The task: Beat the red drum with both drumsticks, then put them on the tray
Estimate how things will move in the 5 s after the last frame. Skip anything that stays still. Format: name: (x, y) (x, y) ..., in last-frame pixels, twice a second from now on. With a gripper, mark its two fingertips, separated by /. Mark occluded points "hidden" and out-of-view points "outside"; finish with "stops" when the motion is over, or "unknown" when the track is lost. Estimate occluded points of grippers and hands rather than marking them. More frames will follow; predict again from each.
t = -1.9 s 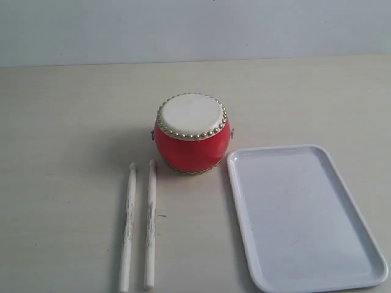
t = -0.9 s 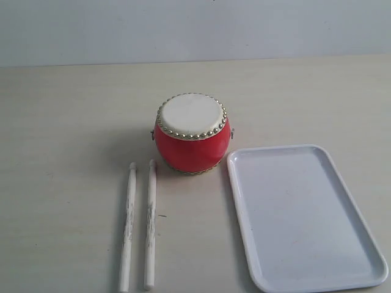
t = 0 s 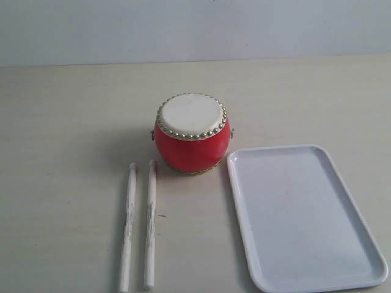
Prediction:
white drumstick: (128, 227) (128, 227) (128, 227) (128, 227) (128, 227) (129, 227) (129, 227) (127, 226) (121, 186) (116, 144) (101, 94)
robot's left gripper: outside outside (67, 55)/(67, 55) (74, 138)/(75, 138) (109, 183)/(114, 183) (122, 211)/(144, 214) (123, 223)/(144, 226) (127, 221)/(137, 223) (115, 199)/(124, 201) (114, 143)/(124, 145) (99, 87)/(110, 89)
robot's right gripper: outside outside outside outside outside outside outside outside outside outside (321, 104)/(321, 104)

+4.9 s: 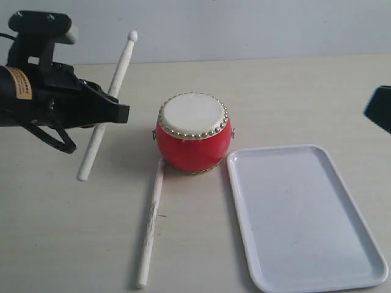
white drumstick: (108, 105) (82, 65) (75, 81) (72, 85) (71, 87) (70, 88) (69, 91) (68, 93) (68, 93) (83, 114) (96, 130)
white drumstick: (152, 223) (152, 223) (152, 223) (152, 223) (152, 223) (151, 223) (151, 221) (158, 216) (174, 225) (234, 160) (281, 108)
robot's left gripper: (106, 105)/(116, 107) (83, 62)/(95, 65) (74, 81)/(86, 85) (71, 85)/(82, 90) (70, 87)/(82, 91) (70, 87)/(82, 92) (68, 90)/(80, 94) (67, 93)/(79, 97) (67, 92)/(79, 97) (67, 92)/(78, 97) (96, 126)/(103, 137)
robot's right gripper: (368, 97)/(368, 97) (237, 178)/(237, 178) (153, 173)/(153, 173) (170, 138)/(171, 137) (156, 211)/(156, 211) (143, 226)/(165, 216) (138, 222)/(160, 214) (153, 217)/(162, 213) (163, 224)/(171, 219) (247, 93)/(255, 83) (265, 123)/(271, 113)

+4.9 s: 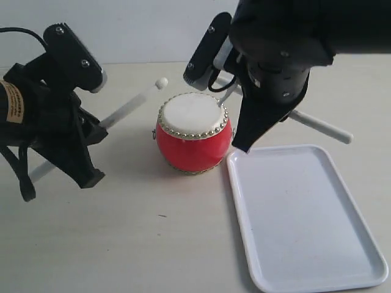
white drumstick: (95, 131) (101, 126) (106, 121) (110, 121) (106, 127) (107, 117) (110, 108) (110, 88) (116, 86) (135, 135) (116, 104)
white drumstick: (281, 109) (279, 106) (277, 104) (275, 103) (271, 111) (269, 120) (270, 121) (266, 132) (268, 132) (284, 97) (266, 110)
robot's left gripper: (96, 127)/(104, 137) (102, 141)/(109, 150) (112, 115)/(117, 126) (121, 110)/(126, 121) (106, 155)/(109, 165) (90, 98)/(96, 109) (117, 150)/(120, 160) (99, 80)/(105, 91) (104, 97)/(110, 107) (122, 152)/(126, 162) (99, 113)/(105, 123)
robot's right gripper: (269, 110)/(275, 100) (266, 117)/(272, 107) (269, 109)/(273, 98) (269, 108)/(273, 98) (268, 106)/(273, 95) (262, 145)/(264, 134) (276, 106)/(281, 96) (264, 146)/(268, 137) (270, 141)/(274, 131) (283, 100)/(290, 90) (262, 121)/(268, 111)

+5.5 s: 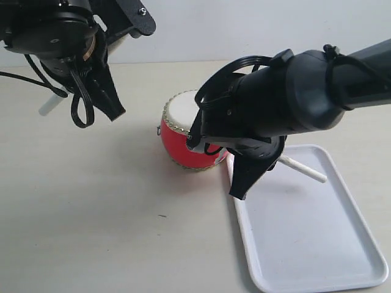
white drumstick: (97, 64) (148, 37) (200, 11) (240, 38) (272, 102) (289, 141) (279, 144) (261, 170) (254, 204) (254, 213) (261, 220)
white drumstick: (261, 148) (289, 112) (318, 76) (329, 86) (328, 126) (324, 161) (316, 176) (311, 167) (309, 178) (305, 192) (304, 197)
white tray: (304, 218) (304, 218) (304, 218) (304, 218) (304, 218) (304, 218) (304, 218) (303, 220) (295, 224) (287, 226) (290, 226)
robot's left gripper: (83, 74)/(90, 85) (105, 78)/(113, 88) (189, 4)/(202, 9) (261, 17)/(276, 24) (277, 134)/(289, 142) (280, 174)/(290, 182) (281, 171)/(291, 177) (246, 185)/(256, 188) (249, 201)/(258, 205) (253, 206)/(254, 206) (252, 209)/(253, 209)
robot's right gripper: (267, 160)/(271, 151) (267, 133)/(273, 124) (320, 65)/(331, 57) (306, 74)/(317, 68) (319, 120)/(329, 114) (316, 172)/(325, 167) (305, 184)/(314, 178) (301, 163)/(310, 159) (299, 175)/(308, 170) (293, 192)/(301, 188) (289, 201)/(305, 192)

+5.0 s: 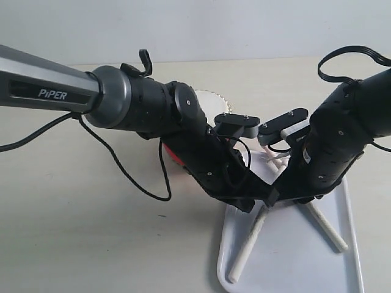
robot's left gripper: (252, 209)/(253, 209) (256, 200)/(257, 200) (270, 171)/(271, 171) (283, 77)/(284, 77) outside (51, 161)/(51, 162) (55, 211)/(55, 211) (55, 212)/(55, 212) (55, 213)/(56, 213) outside outside
robot's right gripper: (289, 201)/(305, 192) (293, 195)/(311, 186) (311, 145)/(324, 140) (369, 64)/(369, 64) outside outside outside stops

